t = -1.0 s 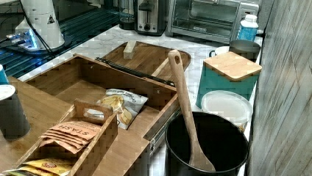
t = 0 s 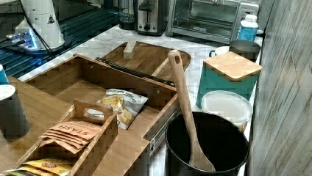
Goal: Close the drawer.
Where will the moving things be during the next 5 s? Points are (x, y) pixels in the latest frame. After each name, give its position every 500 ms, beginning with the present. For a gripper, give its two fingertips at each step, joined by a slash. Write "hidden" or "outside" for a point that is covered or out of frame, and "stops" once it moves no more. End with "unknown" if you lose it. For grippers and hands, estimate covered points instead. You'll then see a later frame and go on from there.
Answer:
wooden drawer with black handle: (102, 98) (102, 98) (102, 98) (102, 98) (102, 98) (102, 98) (92, 108) (79, 121) (65, 134) (63, 136) (61, 138)
black robot gripper: outside outside outside (152, 73)/(156, 73) (151, 77)/(154, 77) (149, 80)/(152, 80) (137, 89)/(141, 89) (123, 100)/(126, 100) (108, 111)/(112, 111) (105, 111)/(109, 110) (101, 111)/(105, 110)

